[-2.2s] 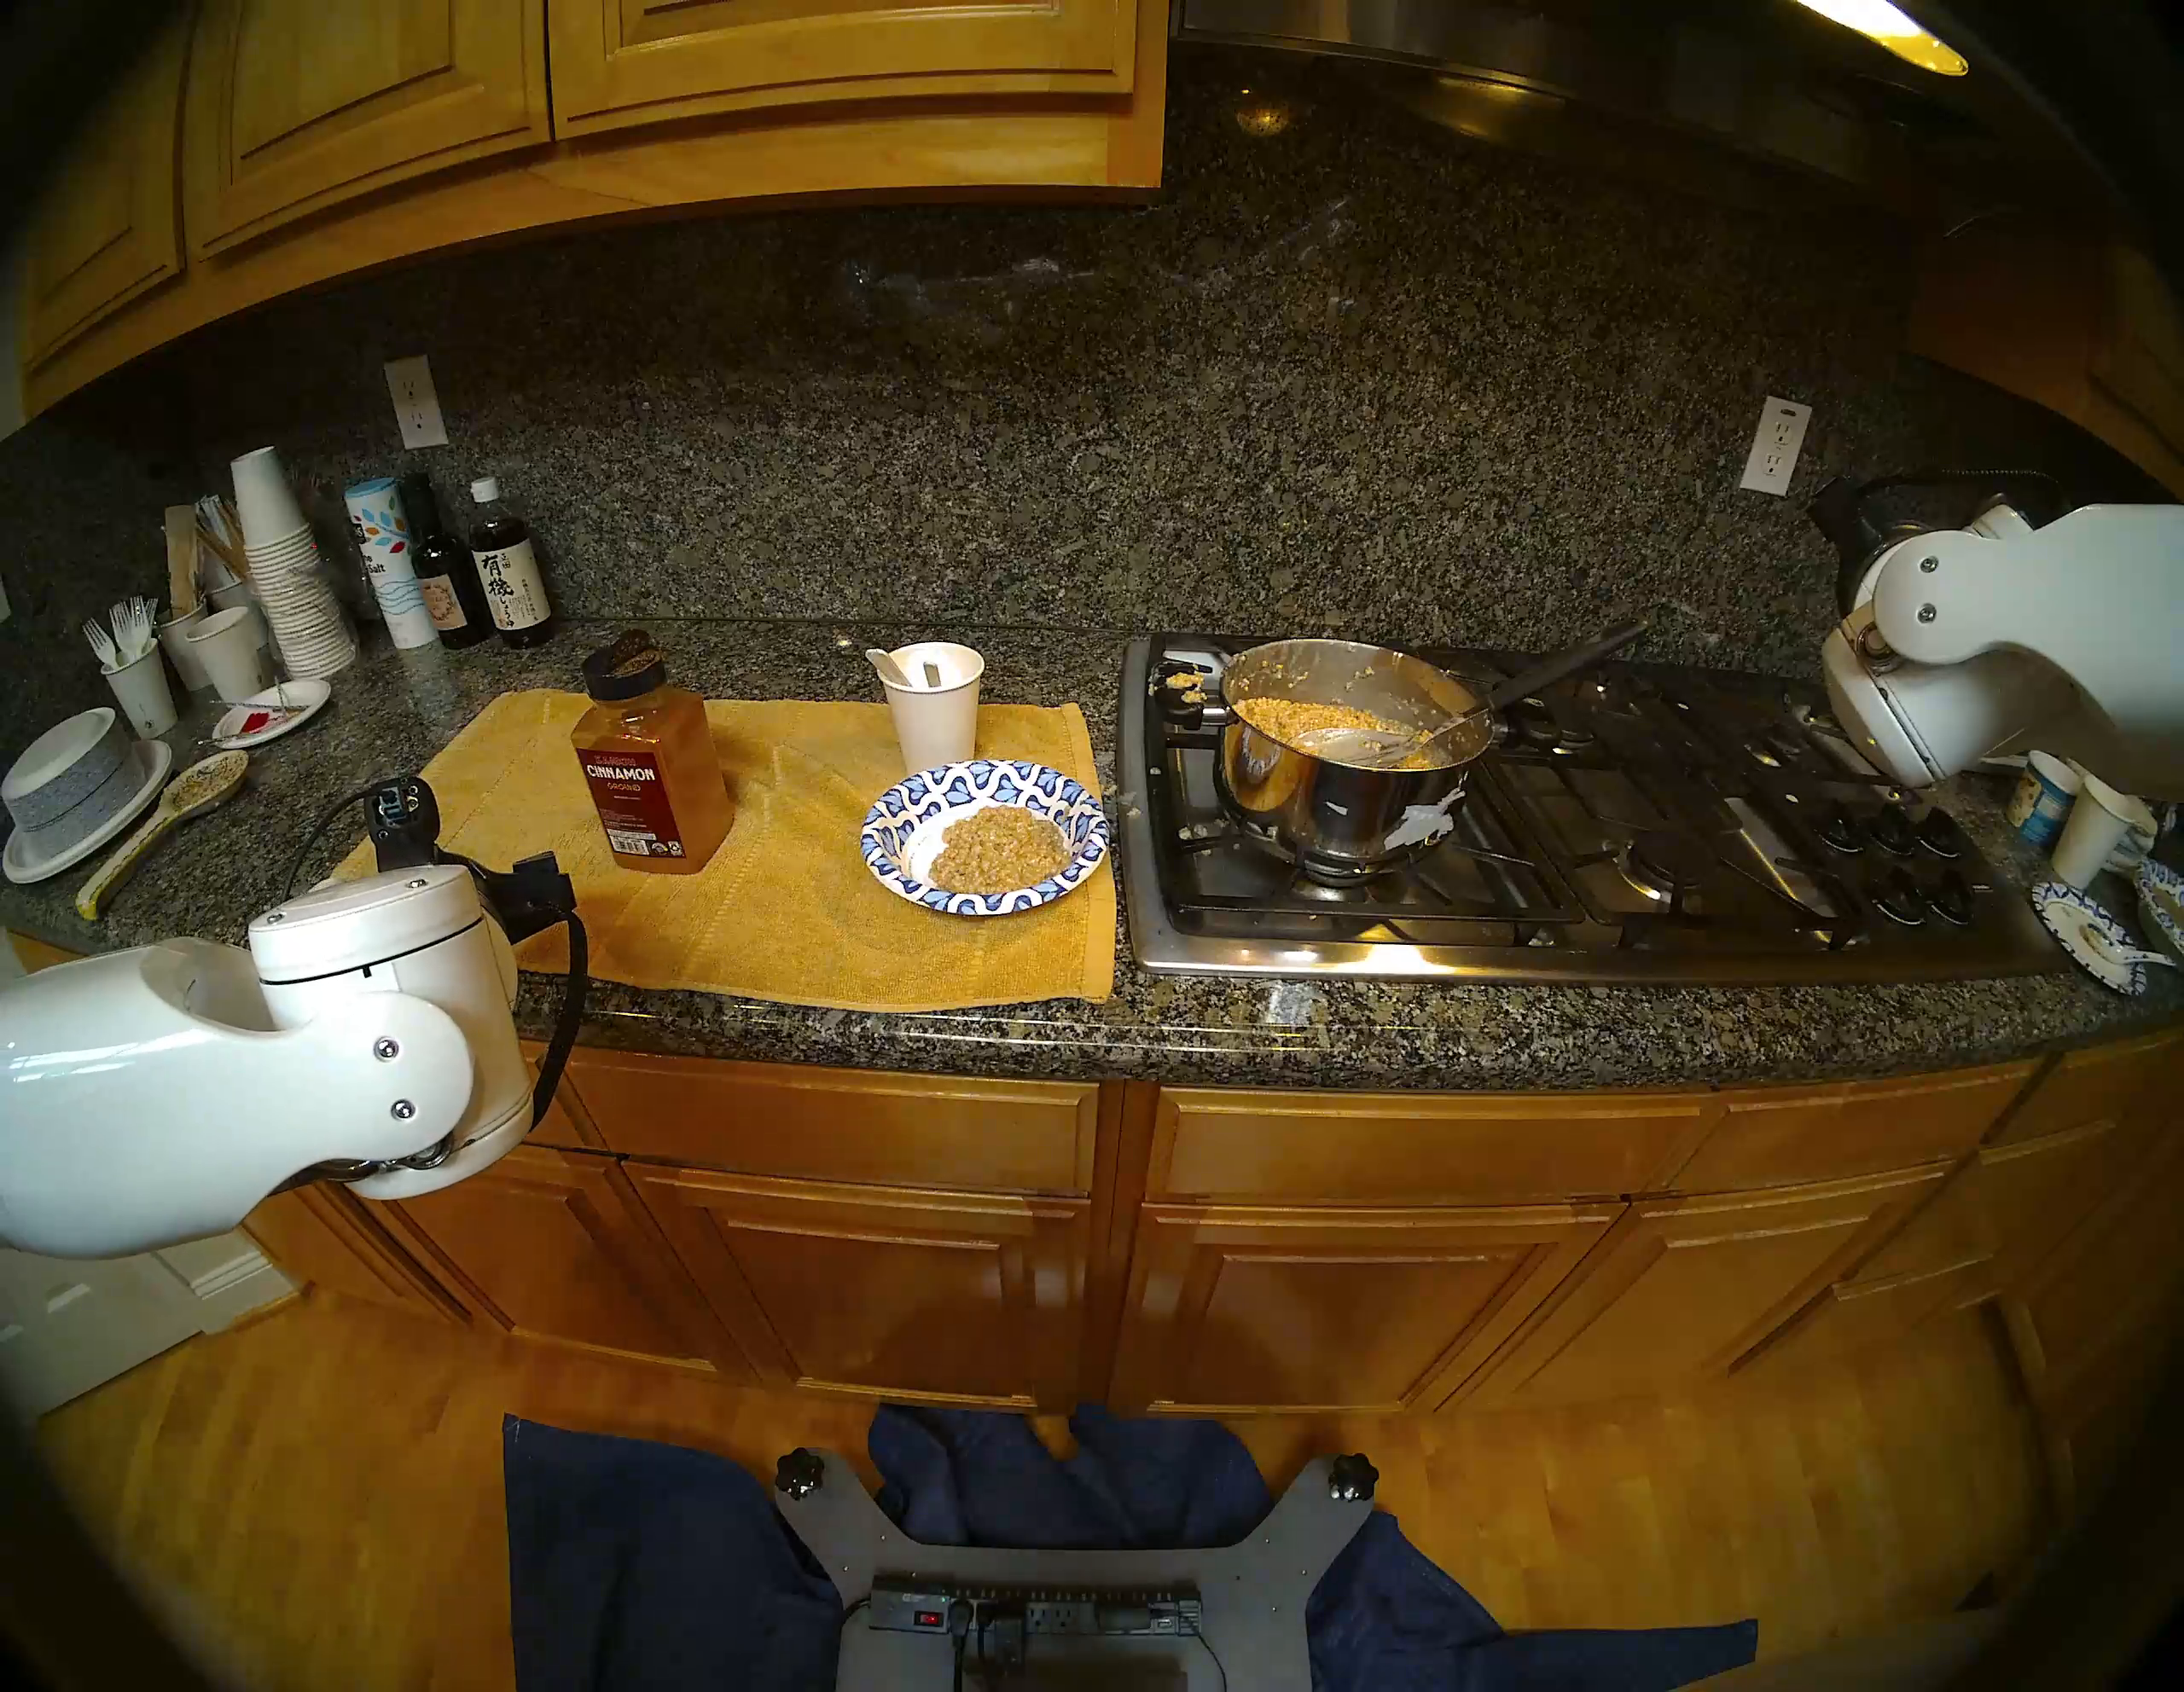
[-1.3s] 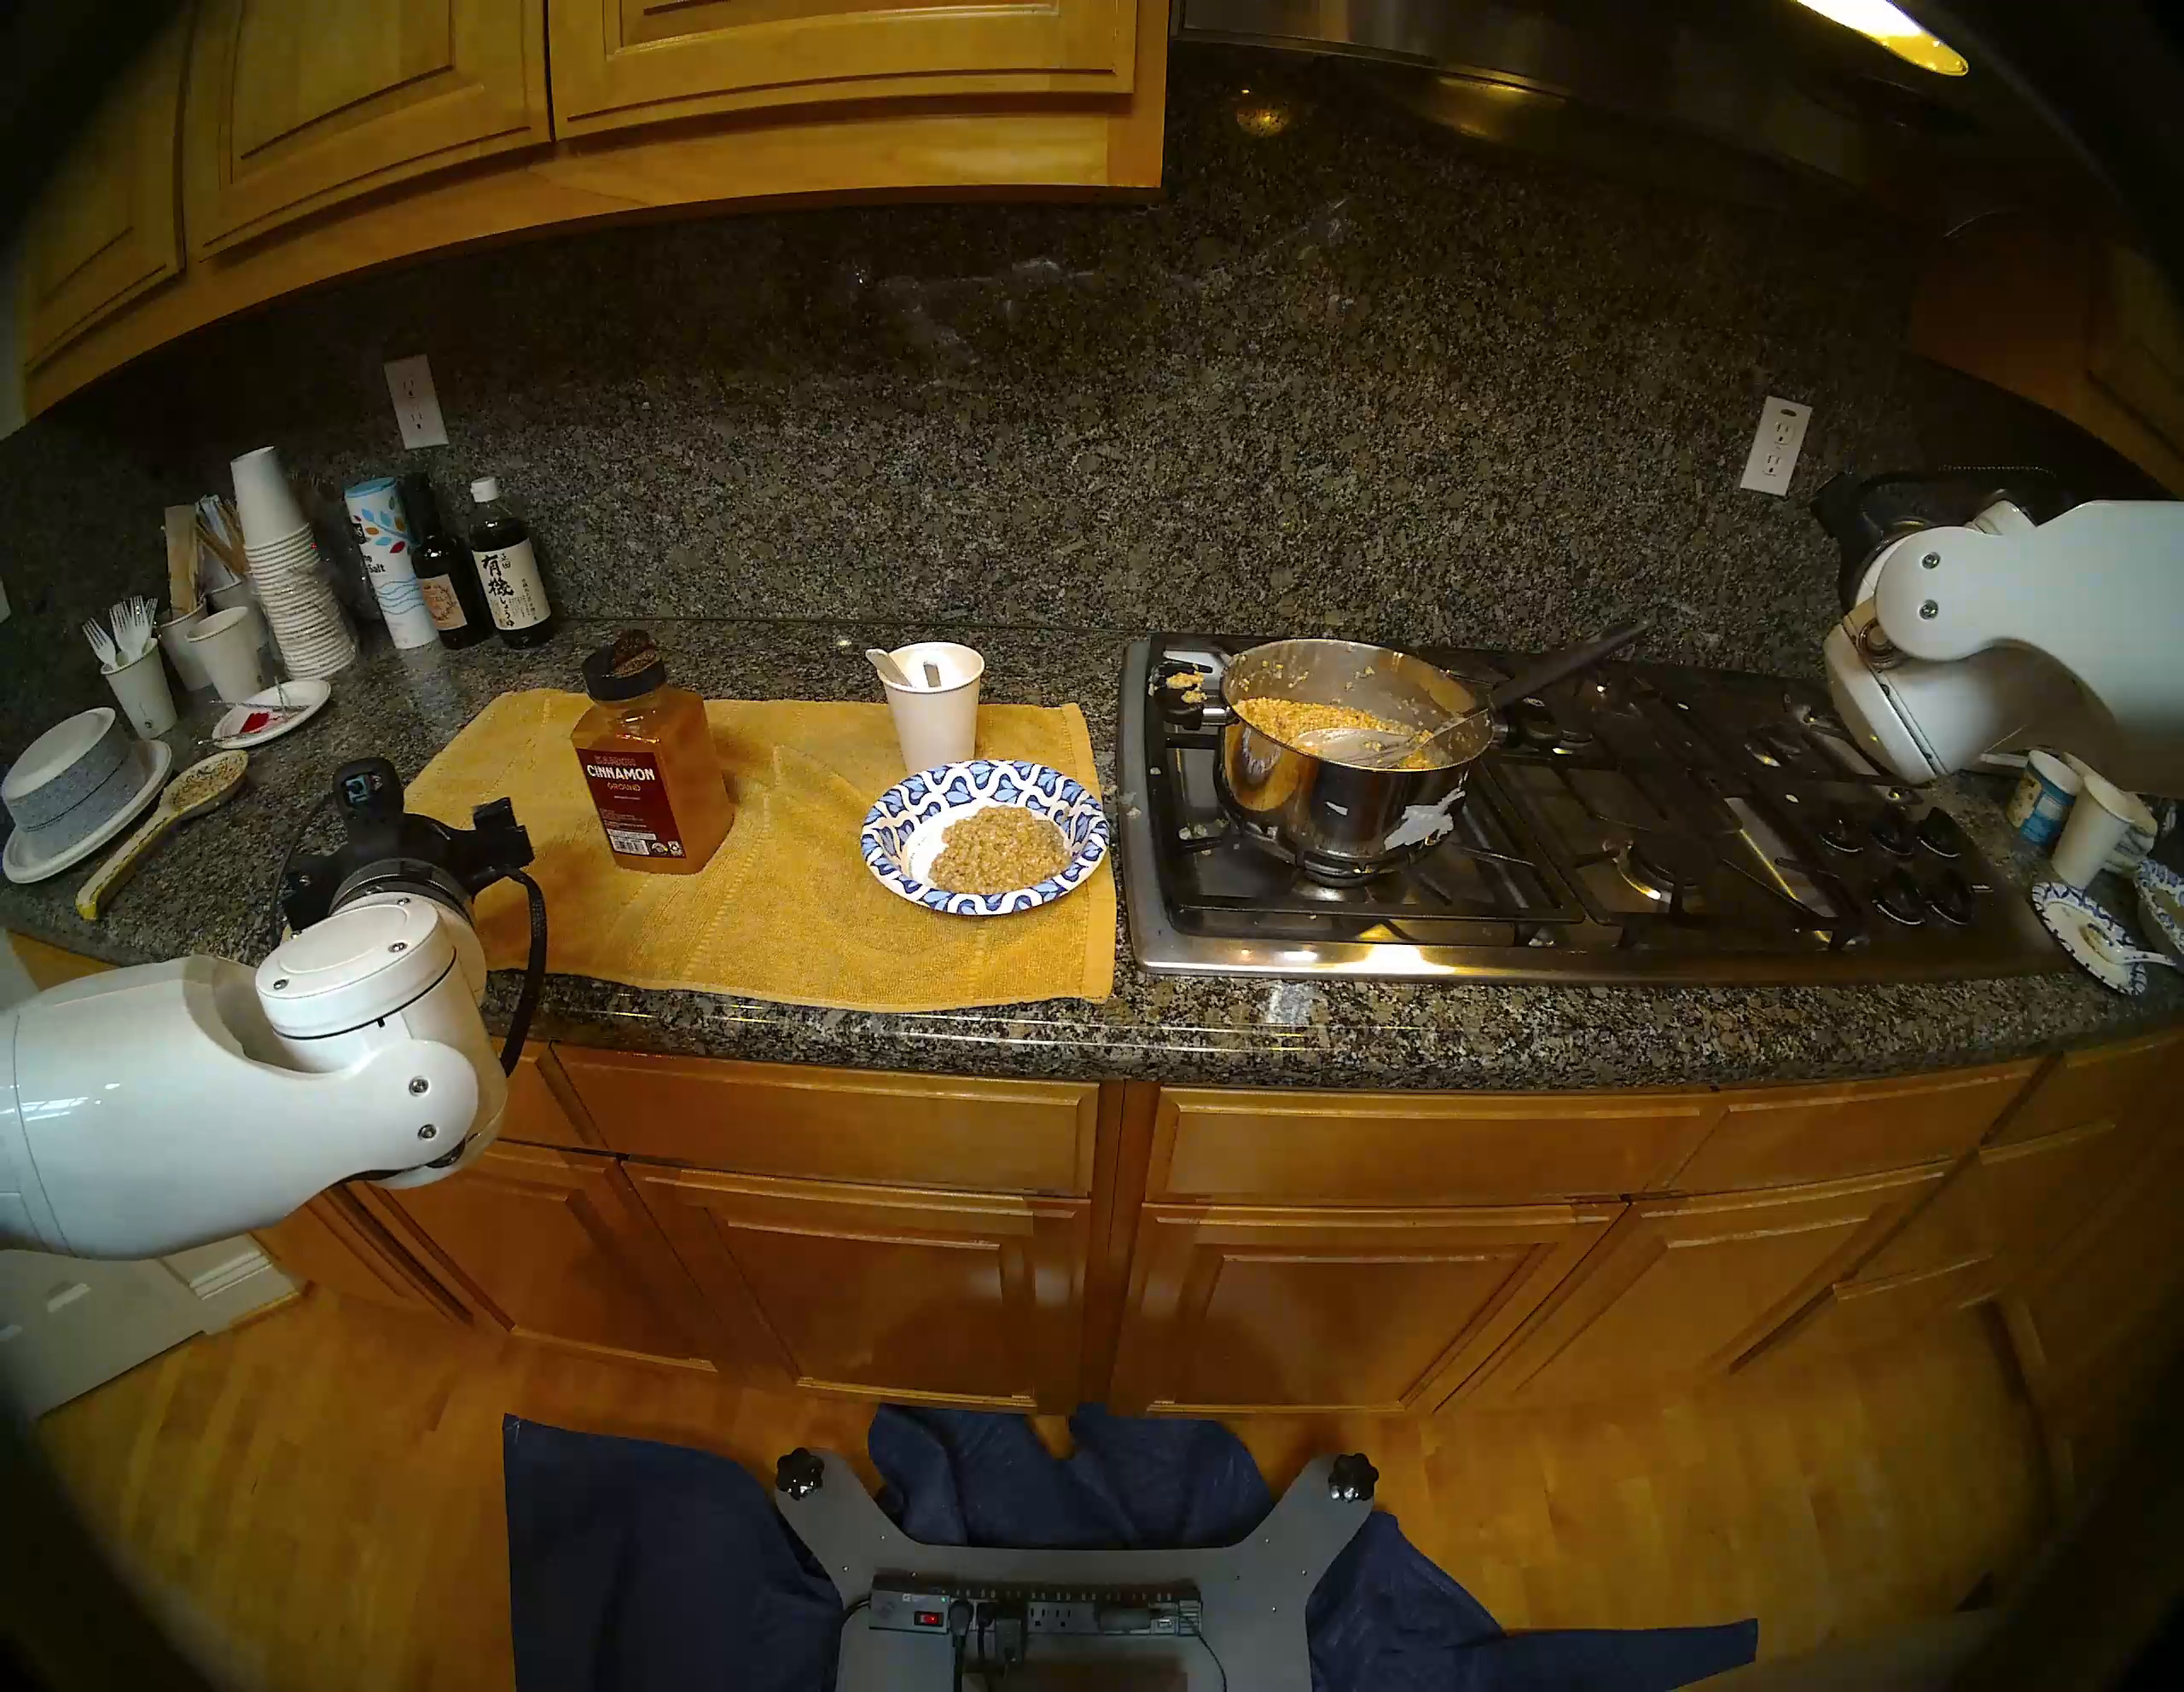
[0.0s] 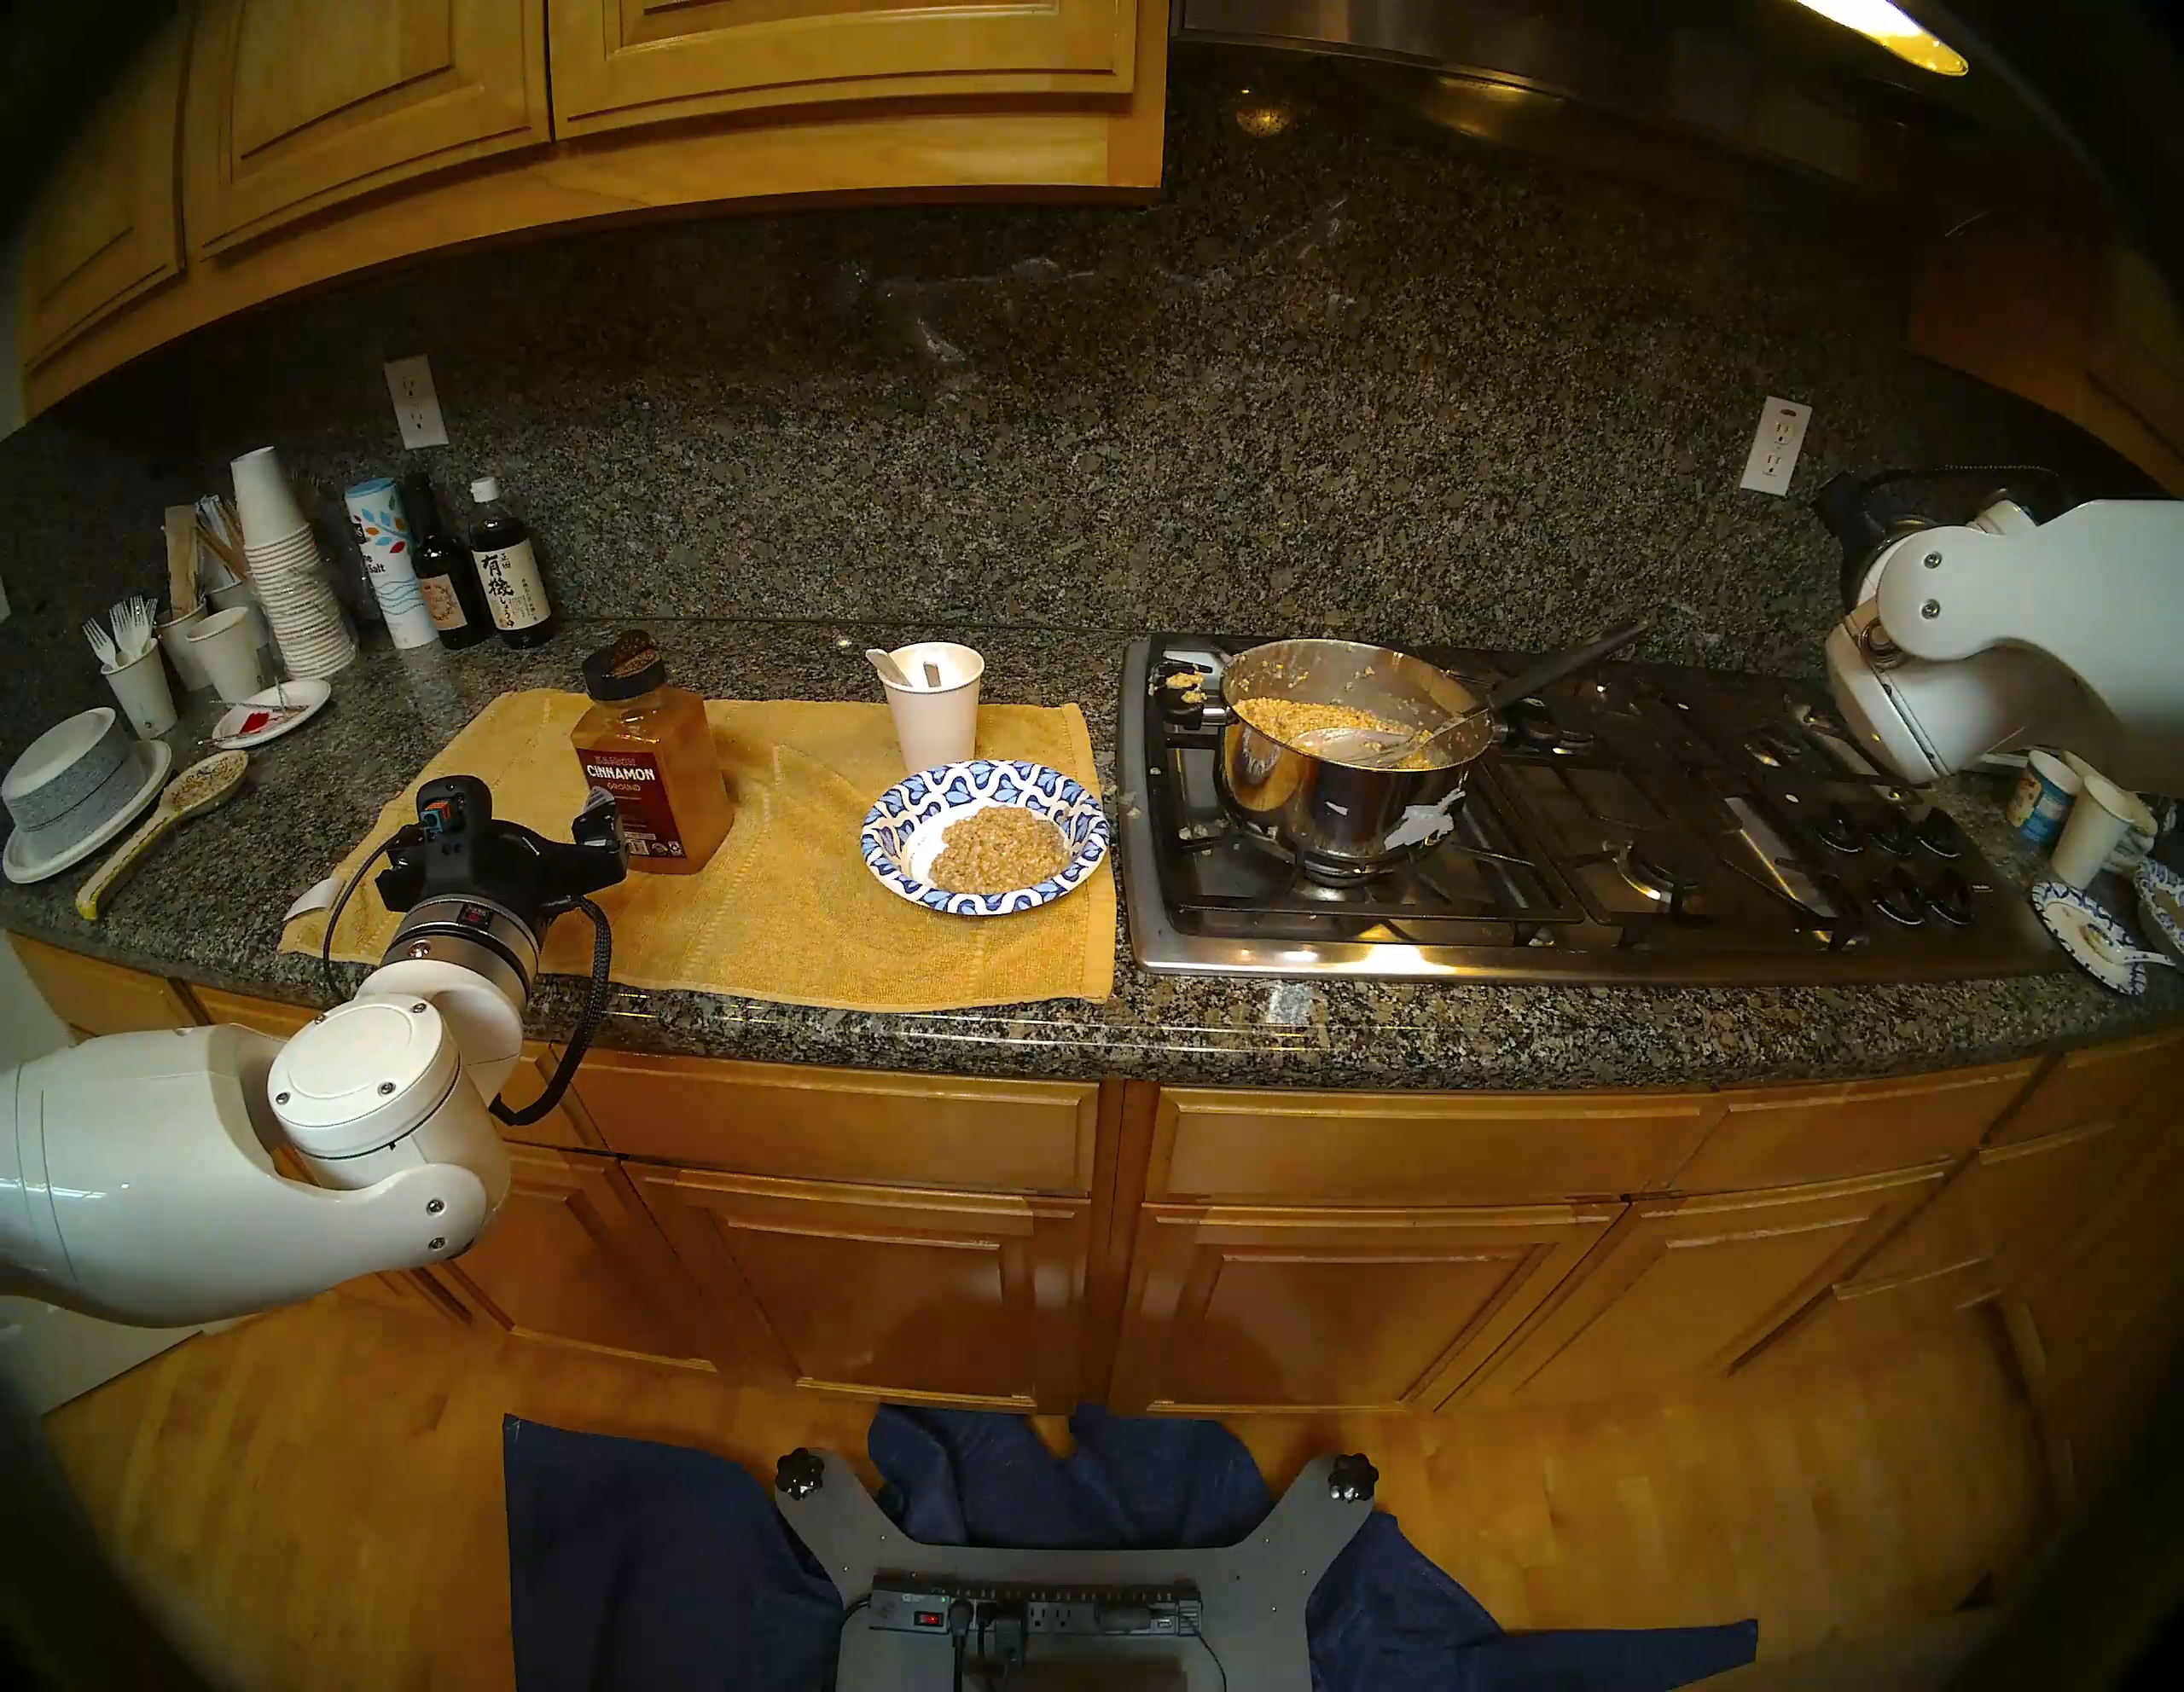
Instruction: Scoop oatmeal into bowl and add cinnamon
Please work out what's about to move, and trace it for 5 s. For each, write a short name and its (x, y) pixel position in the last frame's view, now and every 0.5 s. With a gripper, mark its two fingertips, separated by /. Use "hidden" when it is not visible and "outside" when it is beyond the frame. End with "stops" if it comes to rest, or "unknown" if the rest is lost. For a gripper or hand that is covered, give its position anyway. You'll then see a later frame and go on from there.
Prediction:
left gripper: (454, 846)/(580, 843) (522, 829)/(645, 836) (543, 815)/(660, 828) (563, 802)/(674, 820) (584, 788)/(689, 812) (585, 791)/(689, 810) (586, 794)/(689, 809) (587, 780)/(691, 796) (589, 769)/(695, 780) (580, 769)/(685, 774) (563, 771)/(665, 774)

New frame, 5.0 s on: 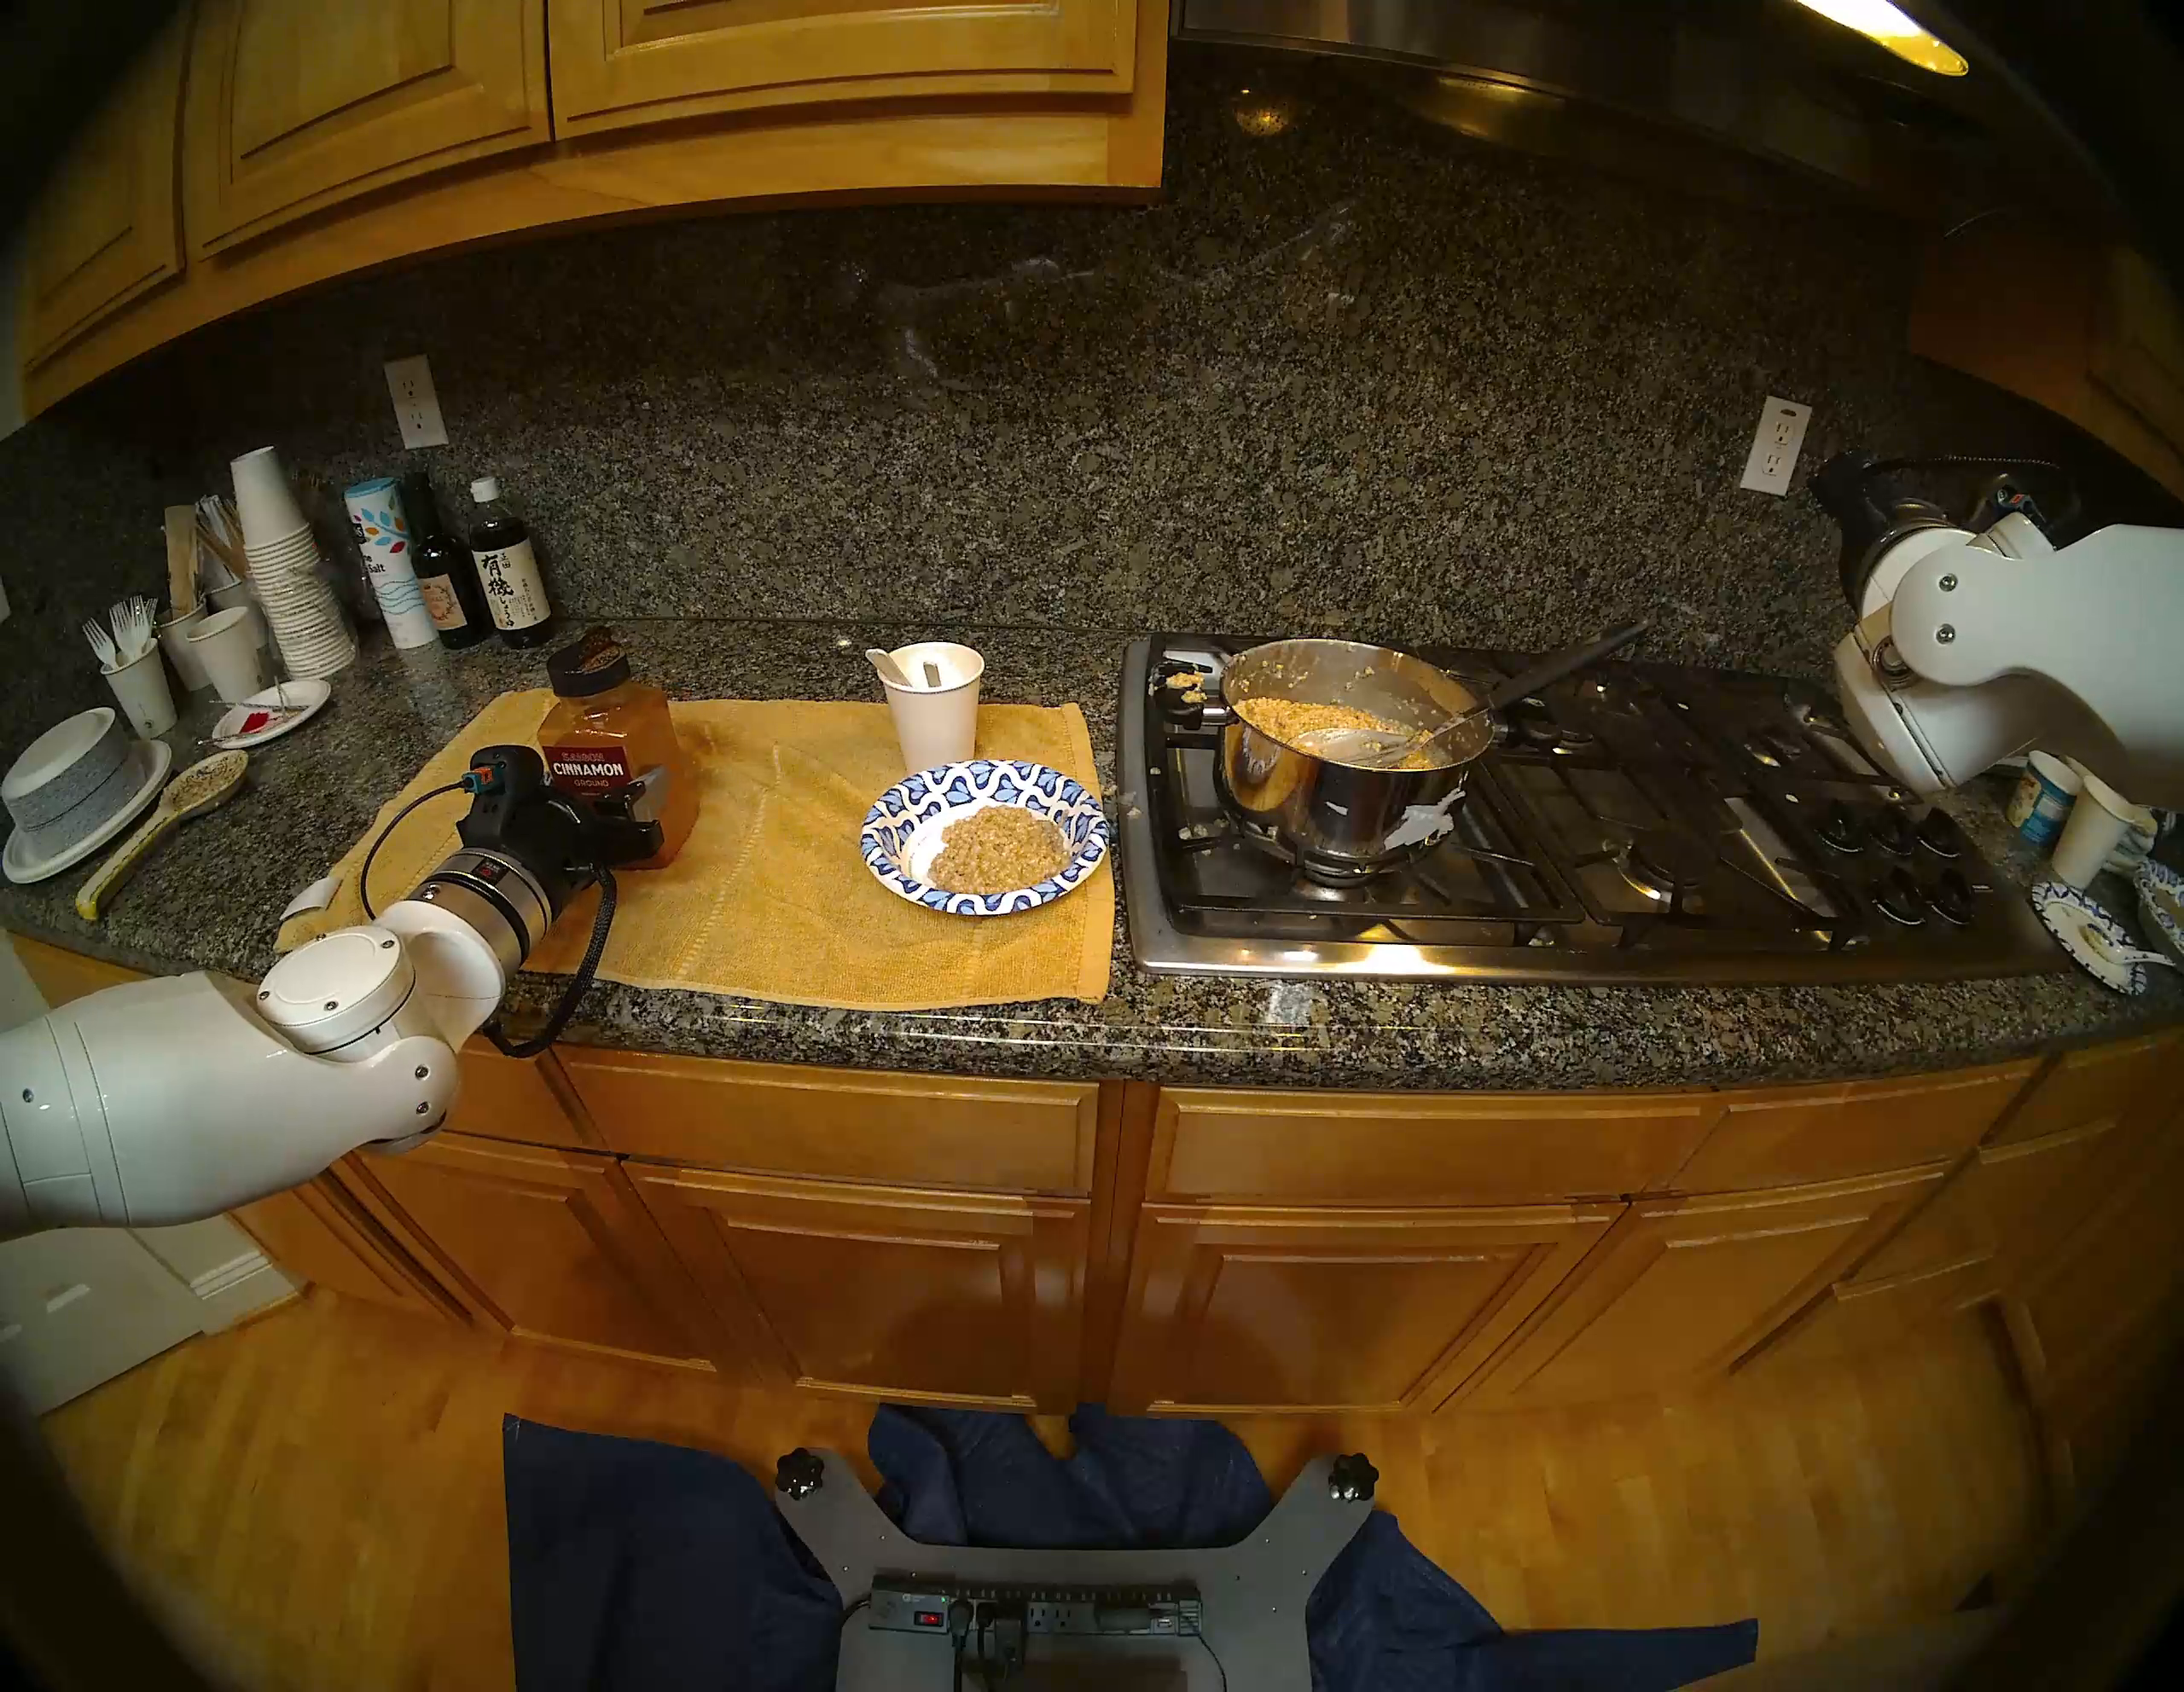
cinnamon jar with black lid: (618, 754) (654, 749) (696, 757) (741, 774) (803, 757) (806, 750) (804, 744) (824, 730) (876, 720) (893, 715) (892, 709)
left gripper: (563, 771)/(665, 774) (597, 764)/(702, 772) (639, 770)/(745, 786) (686, 785)/(792, 812) (751, 750)/(843, 809) (759, 722)/(843, 805) (765, 700)/(825, 799) (800, 685)/(806, 789) (872, 684)/(842, 776) (902, 681)/(856, 760) (907, 676)/(858, 749)

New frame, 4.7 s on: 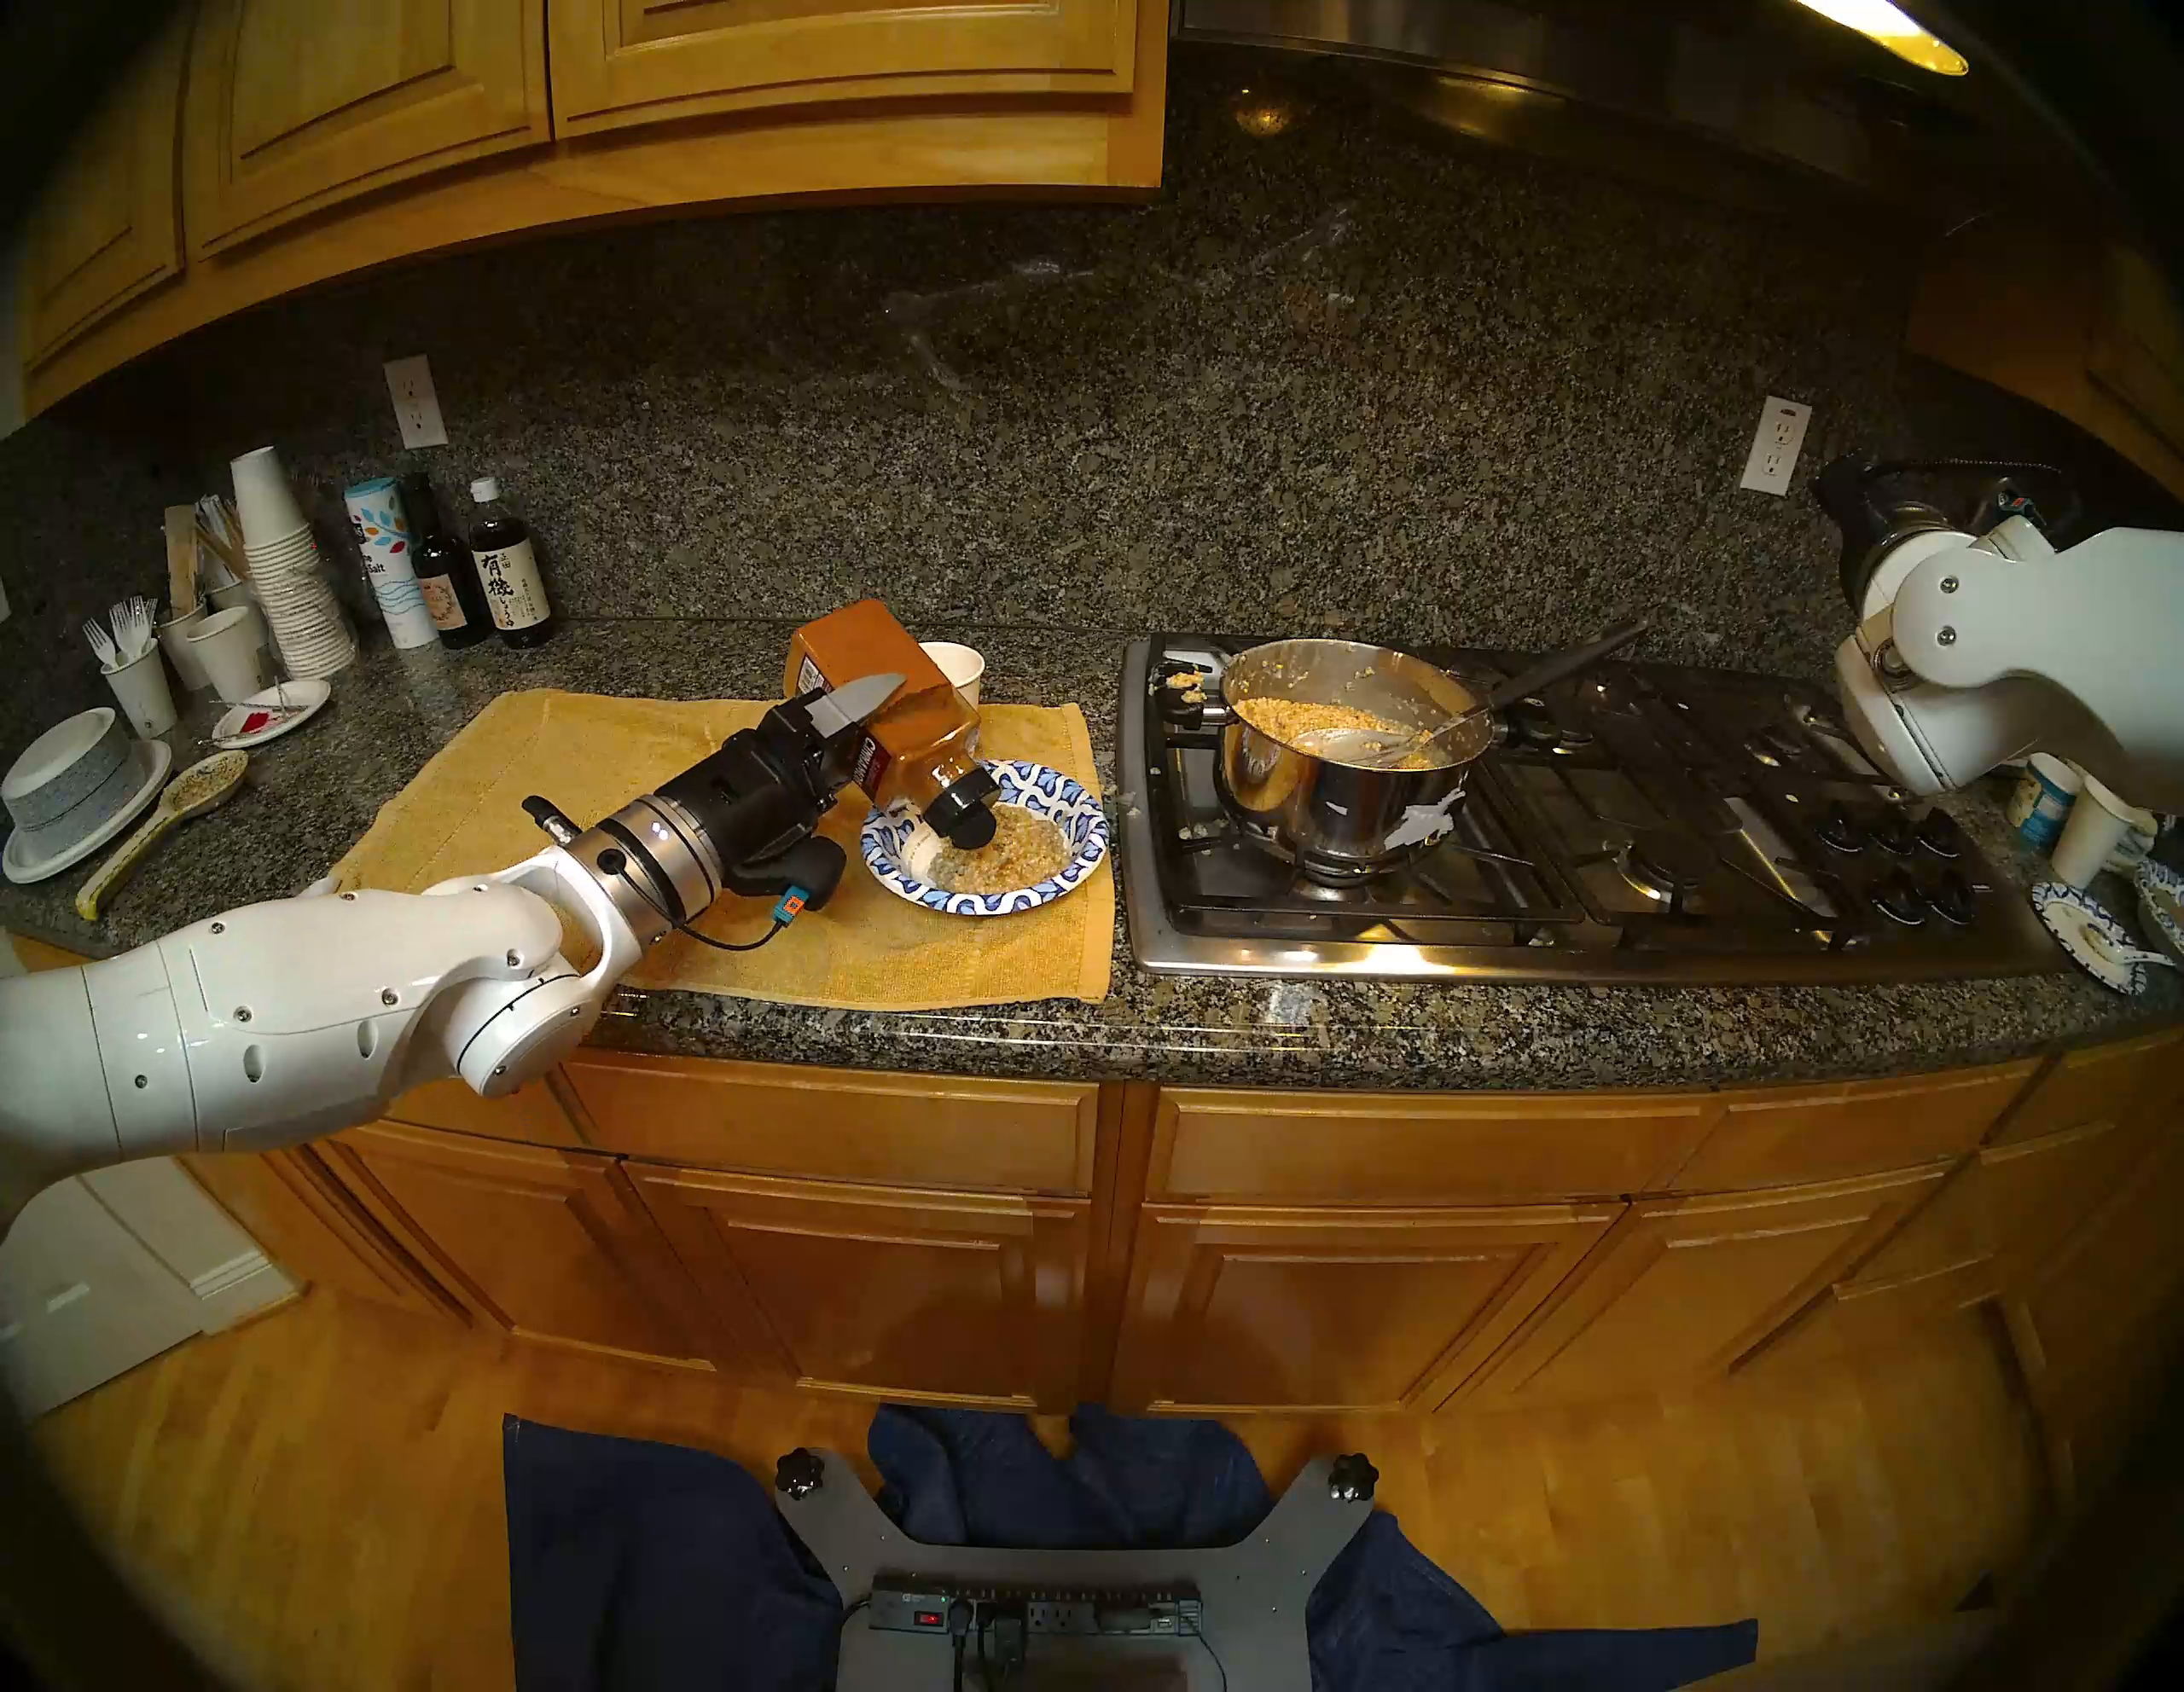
cinnamon jar with black lid: (887, 710) (895, 708) (903, 706) (926, 701) (923, 617) (912, 624) (883, 672) (849, 725) (847, 768) (809, 785) (732, 778)
left gripper: (901, 675)/(853, 750) (912, 677)/(861, 749) (923, 679)/(869, 747) (941, 673)/(887, 742) (932, 585)/(880, 658) (912, 588)/(870, 674) (868, 631)/(848, 729) (816, 681)/(828, 785) (799, 728)/(853, 819) (754, 763)/(839, 834) (676, 779)/(777, 824)

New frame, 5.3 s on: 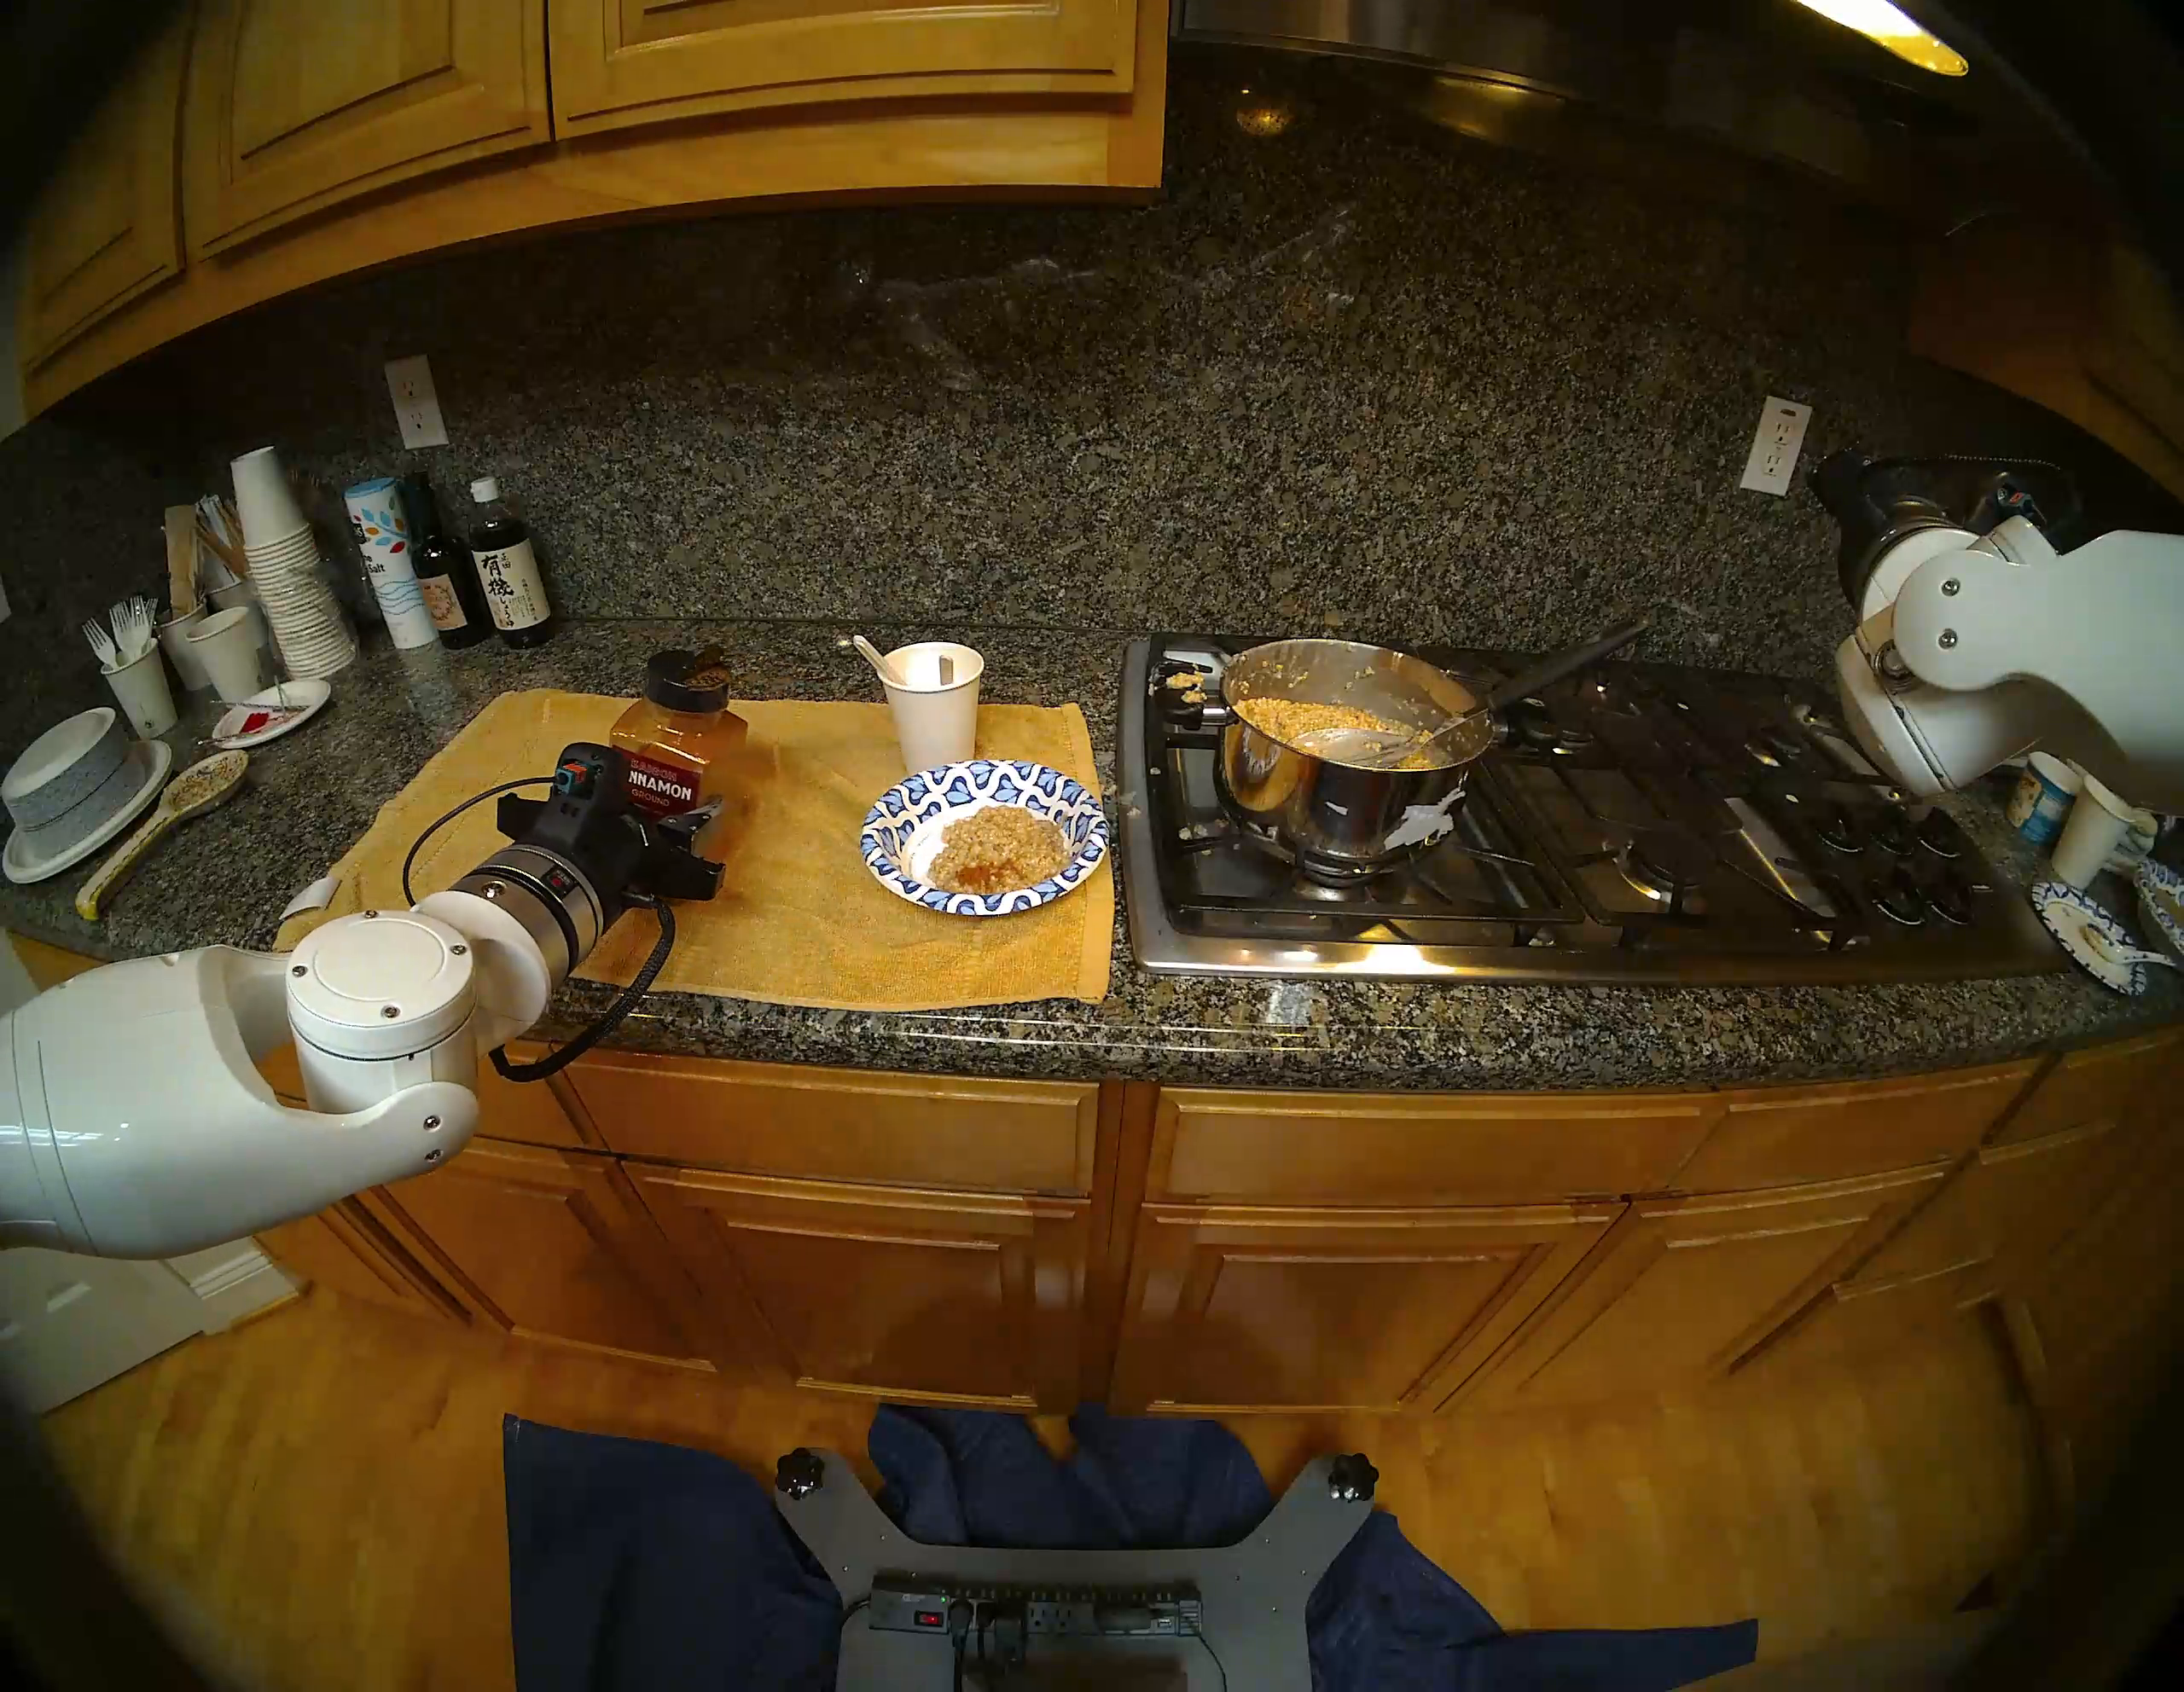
cinnamon jar with black lid: (679, 767) (655, 757) (652, 750) (673, 755) (704, 734) (710, 708) (651, 761) (619, 763) (570, 646) (546, 703) (532, 787)
left gripper: (621, 781)/(723, 805) (604, 778)/(706, 785) (597, 771)/(700, 778) (616, 771)/(721, 793) (646, 746)/(750, 784) (652, 726)/(760, 761) (595, 790)/(711, 796) (564, 797)/(672, 789) (516, 686)/(624, 667) (493, 740)/(600, 730) (480, 821)/(585, 821)

